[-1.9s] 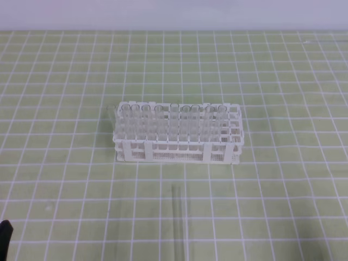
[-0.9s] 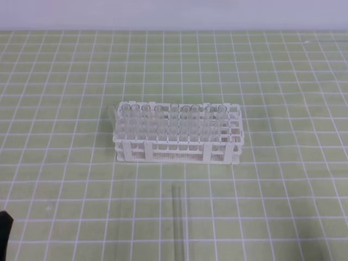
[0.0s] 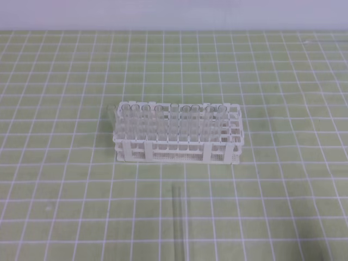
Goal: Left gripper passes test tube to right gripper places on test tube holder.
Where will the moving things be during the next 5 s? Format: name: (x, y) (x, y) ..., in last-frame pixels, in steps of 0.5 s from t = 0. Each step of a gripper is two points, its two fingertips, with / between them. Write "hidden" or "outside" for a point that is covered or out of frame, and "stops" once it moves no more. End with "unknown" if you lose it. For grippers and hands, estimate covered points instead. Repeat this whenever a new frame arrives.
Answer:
left gripper: outside outside outside outside outside (152, 253)/(193, 256) (154, 247)/(193, 251) (157, 247)/(193, 251) (159, 249)/(194, 253) (162, 252)/(195, 254) (168, 252)/(190, 253)

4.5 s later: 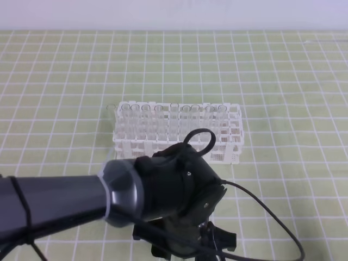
clear glass test tube: hidden hidden hidden hidden hidden (202, 199) (206, 202) (211, 202) (223, 194) (239, 192) (248, 192)
left gripper: (162, 252)/(195, 254) (168, 252)/(190, 253) (174, 252)/(185, 253) (173, 236)/(182, 237) (172, 227)/(182, 232) (173, 233)/(186, 241) (174, 234)/(186, 241) (181, 228)/(193, 238) (195, 216)/(205, 230) (212, 219)/(222, 233) (222, 221)/(232, 235)
right gripper: outside outside outside outside outside outside outside outside outside (338, 185)/(347, 175) (308, 178)/(319, 161)

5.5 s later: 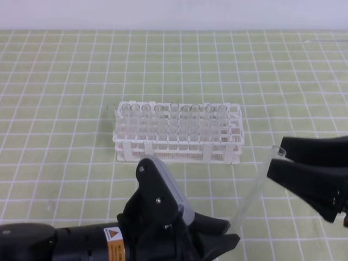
clear glass test tube: (255, 192) (261, 177) (270, 172) (275, 173) (273, 167) (272, 163) (272, 163) (271, 165) (271, 166) (275, 159) (280, 149)
left gripper: (229, 223)/(239, 238) (243, 212)/(253, 224) (253, 207)/(264, 219) (258, 207)/(269, 220) (258, 202)/(269, 214) (258, 199)/(269, 212) (259, 201)/(270, 213) (256, 199)/(270, 215) (236, 191)/(259, 215) (149, 193)/(181, 213) (54, 206)/(89, 216)
right gripper: (269, 169)/(283, 144) (269, 152)/(281, 126) (269, 143)/(281, 118) (270, 142)/(281, 119) (268, 145)/(277, 123) (267, 142)/(276, 124) (269, 136)/(278, 124) (269, 137)/(278, 125) (269, 135)/(279, 123) (272, 130)/(282, 118) (275, 126)/(284, 112)

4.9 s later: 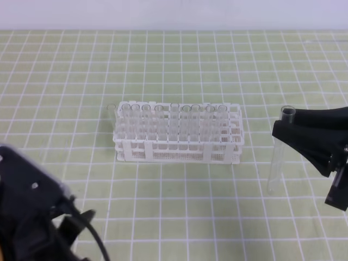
clear glass test tube: (279, 151) (283, 138) (284, 133) (295, 100) (306, 65) (298, 59) (257, 76) (246, 96) (235, 102) (231, 108) (229, 114)
left gripper: (57, 204)/(94, 213) (41, 215)/(69, 226) stops
right gripper: (274, 129)/(284, 114) (277, 115)/(287, 101) (278, 109)/(288, 96) (285, 75)/(296, 61) (299, 34)/(313, 24) (302, 21)/(318, 19) (257, 42)/(272, 39) (246, 64)/(260, 61) (232, 71)/(246, 68) (227, 79)/(240, 75) (224, 87)/(237, 83)

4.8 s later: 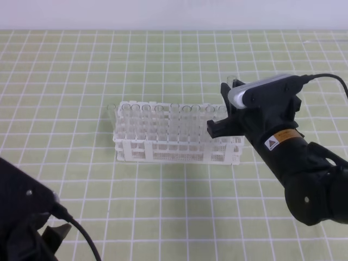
clear glass test tube: (229, 113) (228, 115) (232, 128) stops
right gripper: (224, 86)/(237, 83) (223, 88)/(236, 84) (222, 84)/(251, 76) (260, 63)/(268, 58) outside outside outside outside outside outside outside

